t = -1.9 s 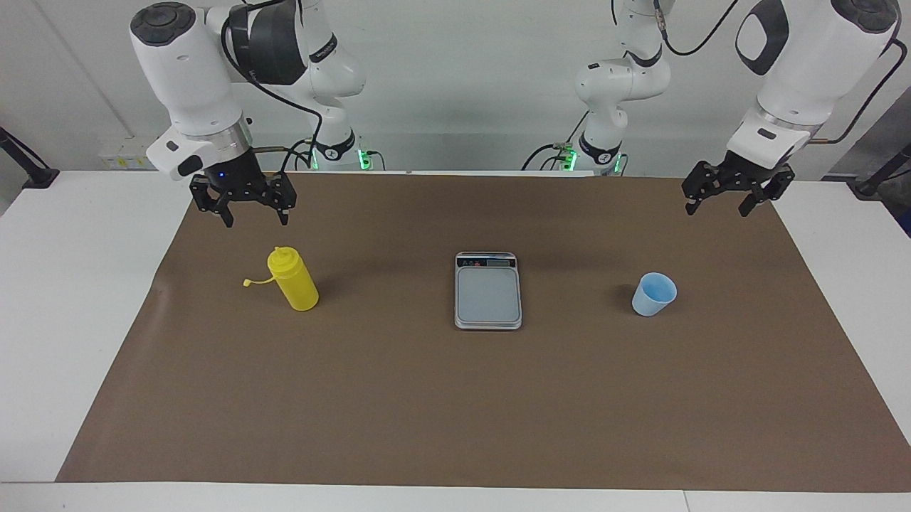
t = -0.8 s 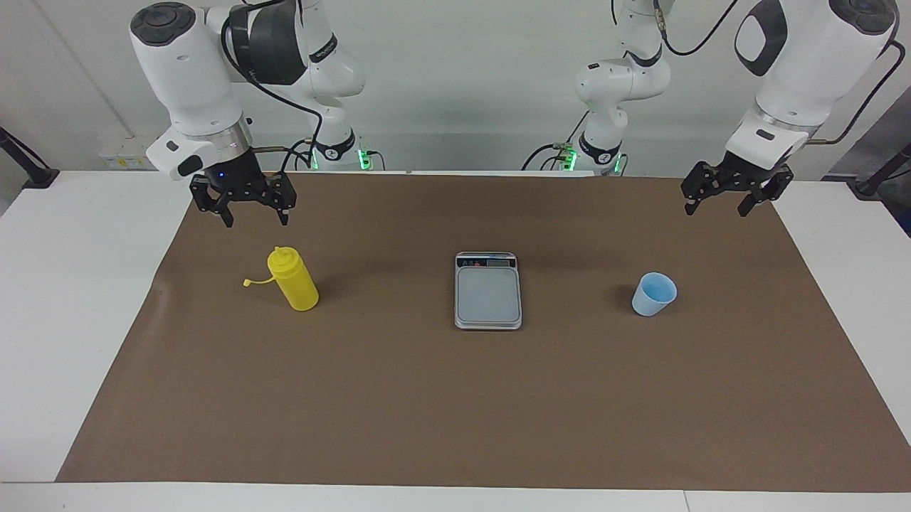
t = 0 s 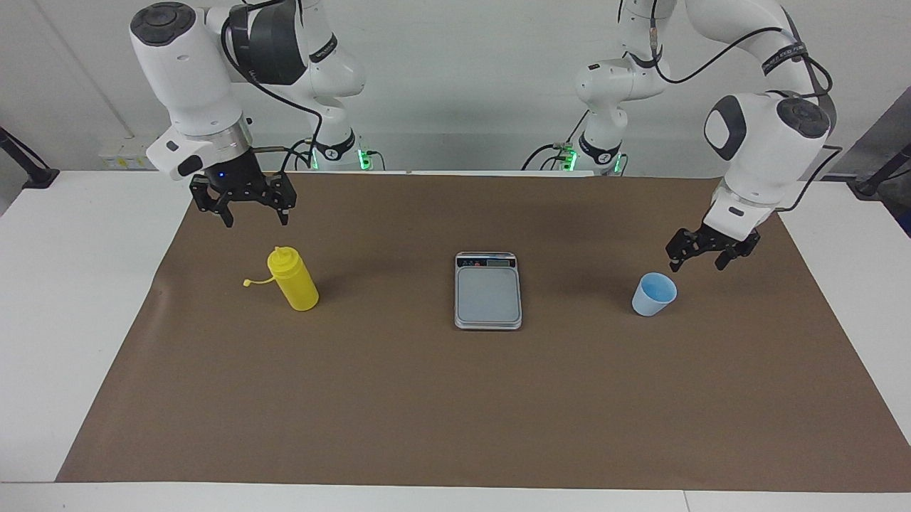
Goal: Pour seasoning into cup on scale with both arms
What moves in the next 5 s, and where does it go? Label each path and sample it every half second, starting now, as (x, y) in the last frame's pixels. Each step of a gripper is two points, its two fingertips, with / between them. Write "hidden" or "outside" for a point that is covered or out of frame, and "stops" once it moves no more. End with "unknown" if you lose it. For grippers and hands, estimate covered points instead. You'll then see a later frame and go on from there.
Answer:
blue plastic cup: (653, 294) (653, 294) (653, 294) (653, 294) (660, 293) (664, 279) (599, 271) (537, 278) (495, 288) (492, 292) (490, 293)
robot's left gripper: (677, 268)/(720, 266) (667, 284)/(702, 278) (659, 288)/(693, 281) (657, 301)/(672, 297) (666, 300)/(668, 300) (676, 282)/(678, 282) (608, 275)/(610, 275) (553, 285)/(554, 285) (510, 293)/(511, 293) (508, 299)/(510, 299) (503, 299)/(505, 299)

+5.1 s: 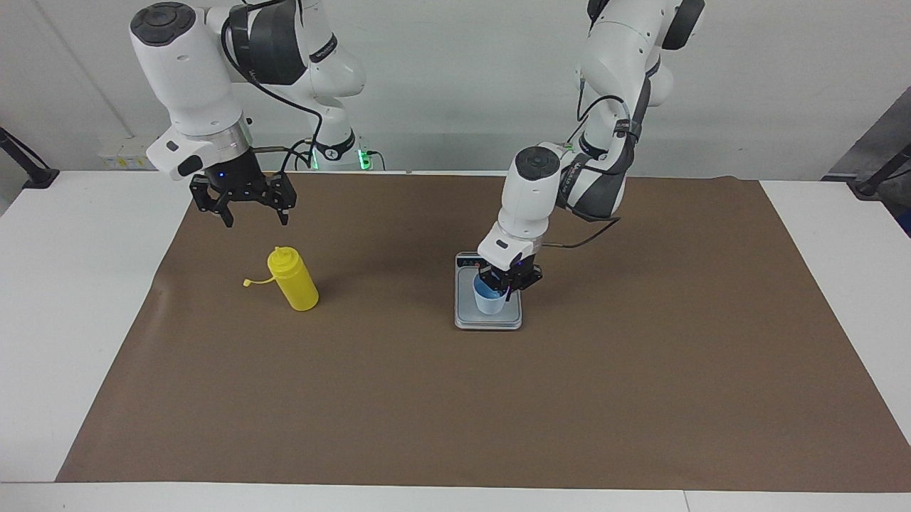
robot's left gripper: (503, 299)/(504, 299) (500, 298)/(505, 298) (493, 295)/(529, 293) (557, 278)/(601, 273) (640, 266)/(688, 265) (695, 231)/(747, 233) (695, 221)/(747, 225) (692, 211)/(743, 215) stops
robot's right gripper: (232, 223)/(283, 221) (232, 223)/(283, 221) (232, 223)/(283, 221) (227, 223)/(277, 222) (225, 221)/(276, 220) (222, 215)/(269, 223) (221, 222)/(242, 244) (231, 243)/(230, 274) (254, 256)/(249, 292) (277, 267)/(270, 303) (293, 270)/(284, 304)

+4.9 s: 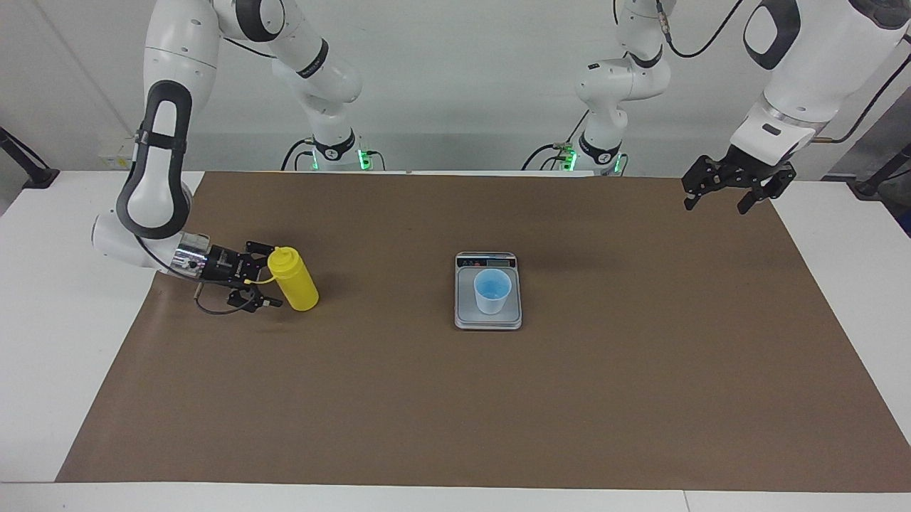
yellow squeeze bottle: (293, 279) (293, 279) (292, 281) (296, 290) (323, 299) (357, 304) (380, 305) (409, 311) (427, 316) (441, 320) (451, 319)
robot's right gripper: (290, 269)/(282, 303) (305, 271)/(299, 303) (306, 278)/(301, 300) (303, 288)/(293, 310) (329, 307)/(316, 328) (363, 308)/(355, 327) (369, 307)/(368, 325) (397, 318)/(404, 333) (411, 332)/(426, 345) (425, 331)/(444, 341) (436, 328)/(460, 335)

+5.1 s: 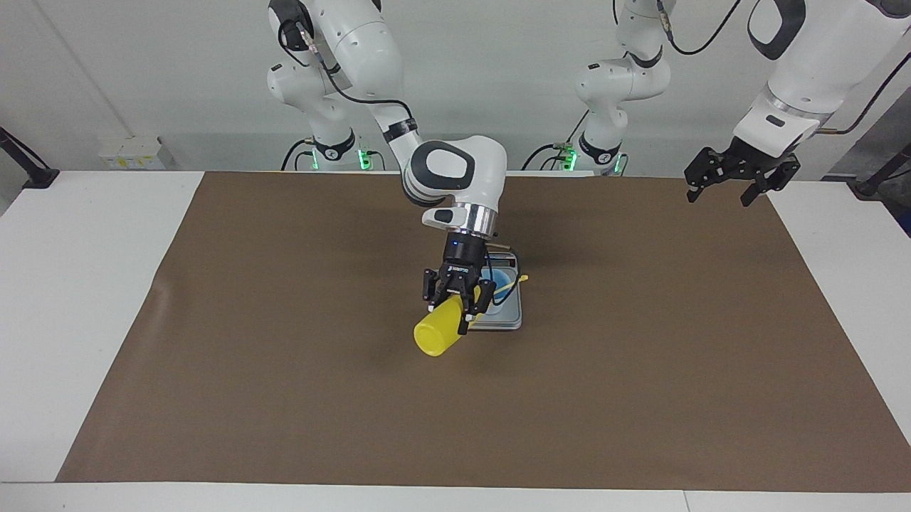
yellow squeeze bottle: (453, 319) (461, 313) (464, 312) (466, 298) (463, 284) (426, 288) (375, 288) (332, 278) (315, 278) stops
robot's right gripper: (436, 328)/(461, 334) (446, 323)/(473, 328) (450, 321)/(477, 325) (449, 309)/(472, 315) (455, 291)/(465, 303) (424, 295)/(417, 316) (372, 291)/(363, 315) (334, 276)/(327, 299) (328, 273)/(321, 303) (306, 274)/(300, 306) (266, 278)/(259, 307)

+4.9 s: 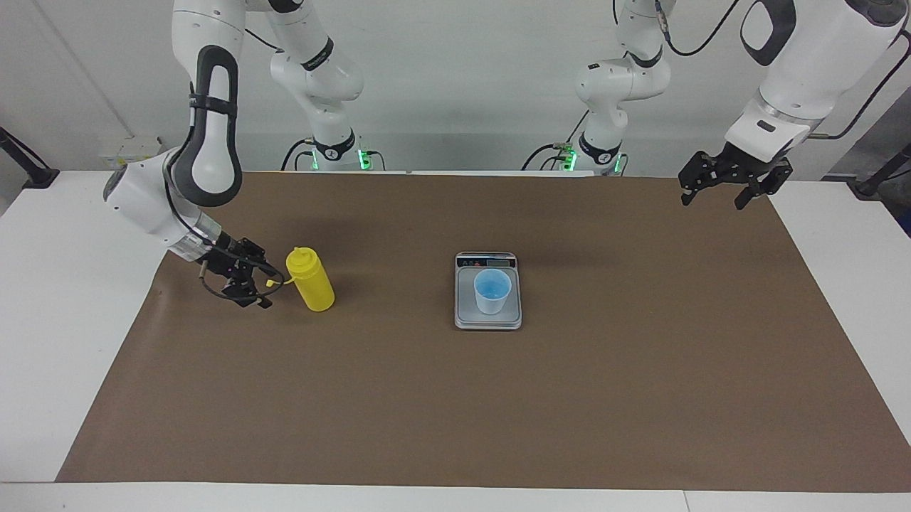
robot's right gripper: (275, 276)/(270, 305) (244, 278)/(238, 305) (231, 265)/(235, 289) (243, 252)/(269, 270) (290, 236)/(333, 241) (285, 215)/(333, 214) (239, 220)/(293, 218) (230, 222)/(283, 221) (220, 221)/(273, 221) (206, 210)/(259, 212) (215, 203)/(265, 207)

